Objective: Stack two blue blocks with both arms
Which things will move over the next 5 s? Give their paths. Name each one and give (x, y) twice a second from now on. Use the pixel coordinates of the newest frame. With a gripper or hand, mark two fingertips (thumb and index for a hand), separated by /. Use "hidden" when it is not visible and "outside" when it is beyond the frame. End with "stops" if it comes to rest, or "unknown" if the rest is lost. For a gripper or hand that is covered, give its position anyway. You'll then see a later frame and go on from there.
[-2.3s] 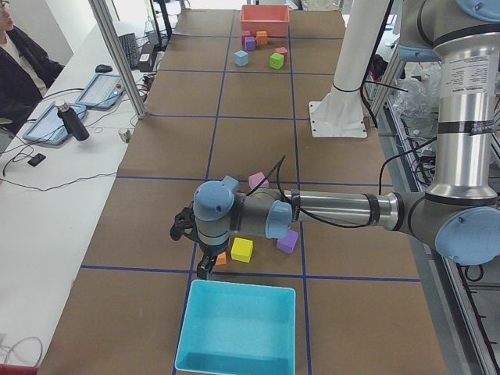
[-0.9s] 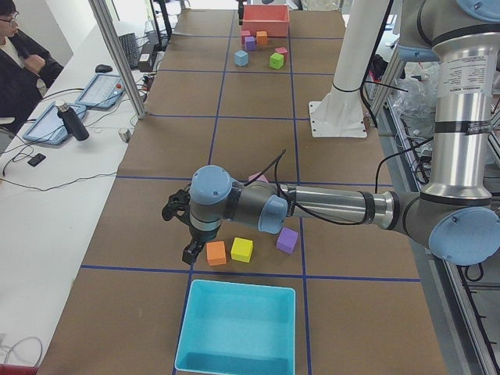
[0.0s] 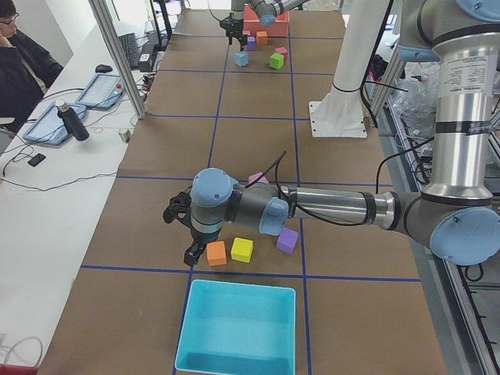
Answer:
light blue block: (241, 59) (241, 59) (241, 59) (241, 59) (239, 60) (237, 63) (241, 81) (245, 100) (247, 111) stops
robot's right gripper: (241, 52)/(231, 46) (243, 55)/(234, 49) (246, 60)/(237, 54) (247, 63)/(239, 57) (246, 64)/(241, 60) (241, 70)/(237, 66) (243, 94)/(243, 88) (248, 115)/(249, 108) stops

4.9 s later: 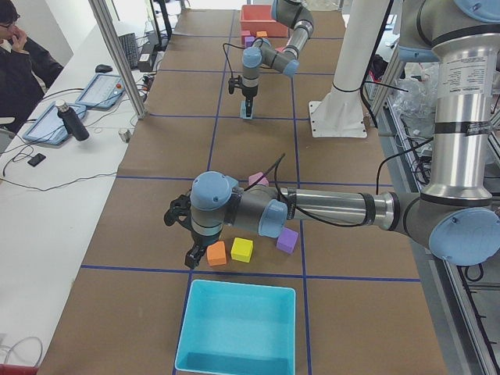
light blue block: (229, 187) (229, 187) (229, 187) (229, 187) (229, 187) (229, 187) (229, 187) (229, 187) (229, 184) (228, 180) (228, 177)
robot's left gripper: (195, 262)/(212, 238) (195, 262)/(212, 238) (187, 251)/(203, 227) (181, 220)/(197, 199) (192, 194)/(206, 176) (204, 188)/(218, 172) (216, 190)/(228, 174) (220, 191)/(230, 175) (221, 192)/(231, 177) (223, 195)/(232, 181) (223, 183)/(229, 173)
robot's right gripper: (248, 117)/(248, 109) (244, 114)/(245, 103) (224, 87)/(227, 78) (211, 47)/(211, 39) (225, 18)/(222, 11) (246, 6)/outside (249, 6)/outside stops

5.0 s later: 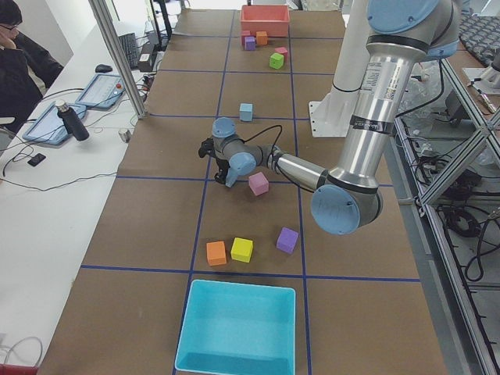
light blue block: (228, 177) (230, 135) (235, 114) (242, 106) (247, 100) stops
robot's left gripper: (223, 181)/(229, 171) (222, 142)/(224, 132) (237, 112)/(237, 103) (246, 108)/(246, 100) (245, 108)/(246, 101) (244, 111)/(245, 103) (244, 110)/(245, 101) (237, 104)/(238, 91) (224, 110)/(228, 96) (210, 148)/(218, 133) (194, 207)/(208, 189)

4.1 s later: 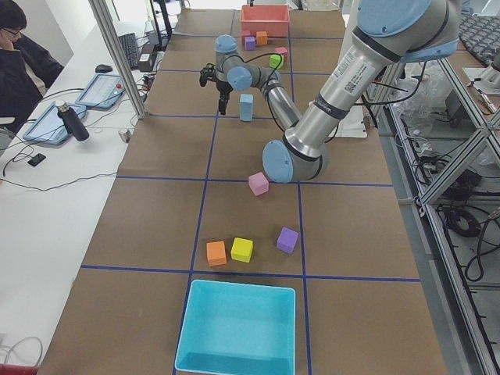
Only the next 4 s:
hand on the left: outside outside outside outside outside outside (14, 53)/(18, 50) (28, 68)/(33, 69) (40, 81)/(45, 86)
robot's left gripper: (223, 114)/(227, 100) (207, 155)/(217, 140) (192, 217)/(207, 198) (189, 281)/(207, 256) (193, 275)/(208, 249) (193, 268)/(206, 241) (197, 271)/(210, 244) stops

